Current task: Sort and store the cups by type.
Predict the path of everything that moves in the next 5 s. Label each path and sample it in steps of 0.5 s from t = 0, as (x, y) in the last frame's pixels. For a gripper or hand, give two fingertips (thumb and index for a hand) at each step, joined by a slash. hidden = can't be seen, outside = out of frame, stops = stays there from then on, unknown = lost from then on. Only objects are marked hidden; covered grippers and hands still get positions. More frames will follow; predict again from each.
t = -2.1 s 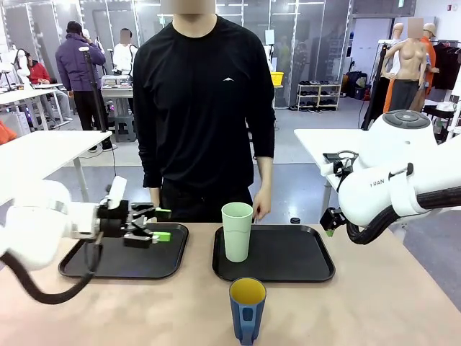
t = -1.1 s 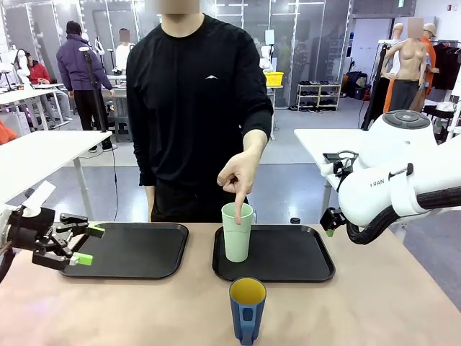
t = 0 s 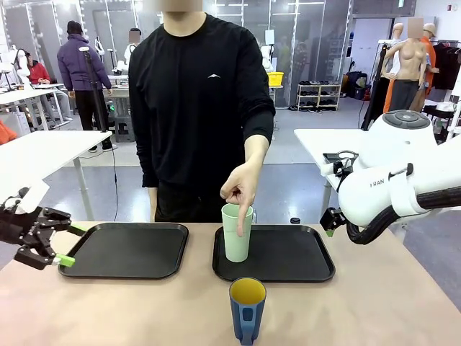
robot's left gripper: (75, 262)/(86, 234) (59, 266)/(68, 236) stops
robot's right gripper: (362, 223)/(331, 231) (362, 223)/(331, 231) (363, 224)/(333, 232) (381, 230)/(356, 247) (384, 231)/(367, 253) (380, 235)/(366, 259) (369, 256)/(371, 285) (361, 266)/(370, 296) (346, 270)/(355, 301) (333, 274)/(344, 305) (331, 273)/(342, 303)

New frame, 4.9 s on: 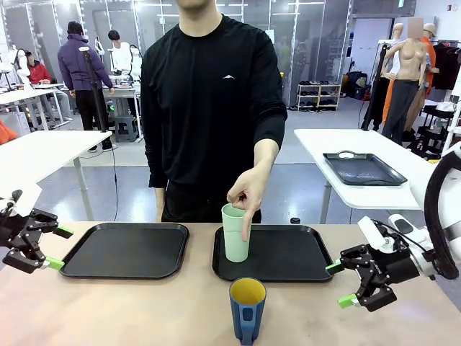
blue mug with yellow interior: (247, 309) (247, 309) (247, 309) (247, 309) (247, 309) (247, 309) (246, 309) (244, 309) (243, 308) (216, 285) (188, 261)
hand on the right: (230, 201)/(244, 241) (230, 201)/(244, 241) (230, 201)/(243, 241) (230, 201)/(243, 240) (230, 200)/(243, 240) (230, 200)/(243, 240) (229, 201)/(242, 241) (229, 203)/(243, 243) (266, 172)/(265, 182) (263, 187)/(264, 197) (260, 203)/(263, 212)
robot's right gripper: (330, 273)/(341, 303) (318, 279)/(329, 309) (290, 293)/(303, 324) (268, 293)/(280, 325) (254, 296)/(265, 328) (242, 297)/(251, 329) (236, 292)/(246, 323) (233, 299)/(241, 324) (231, 301)/(238, 323) (219, 300)/(226, 327) (181, 260)/(179, 285)

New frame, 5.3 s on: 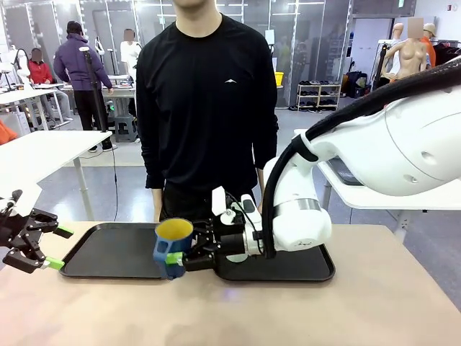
blue mug with yellow interior: (172, 247) (168, 244) (164, 246) (143, 245) (126, 238) (123, 236) (125, 236) (126, 240) (125, 244) stops
hand on the right: (258, 212)/(262, 221) (260, 211)/(264, 219) (262, 213)/(266, 220) (261, 217)/(267, 222) (258, 220)/(265, 224) (257, 221)/(263, 225) stops
robot's right gripper: (168, 236)/(163, 257) (165, 234)/(159, 254) (164, 235)/(157, 255) (143, 237)/(132, 256) (130, 227)/(116, 243) (130, 226)/(115, 241) (132, 227)/(117, 241) (134, 230)/(118, 243) (131, 236)/(115, 251) (137, 236)/(116, 254) (138, 236)/(117, 253)

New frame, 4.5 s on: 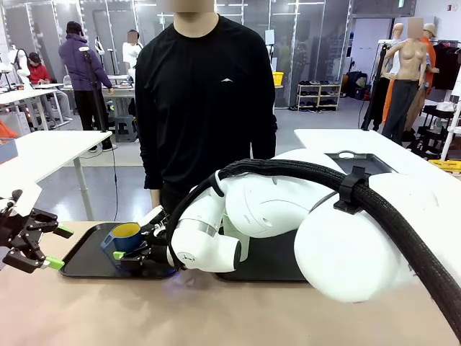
robot's right gripper: (137, 236)/(116, 254) (138, 236)/(117, 253) (143, 231)/(122, 248) (142, 249)/(121, 267) (157, 244)/(136, 262) (164, 245)/(144, 264) stops

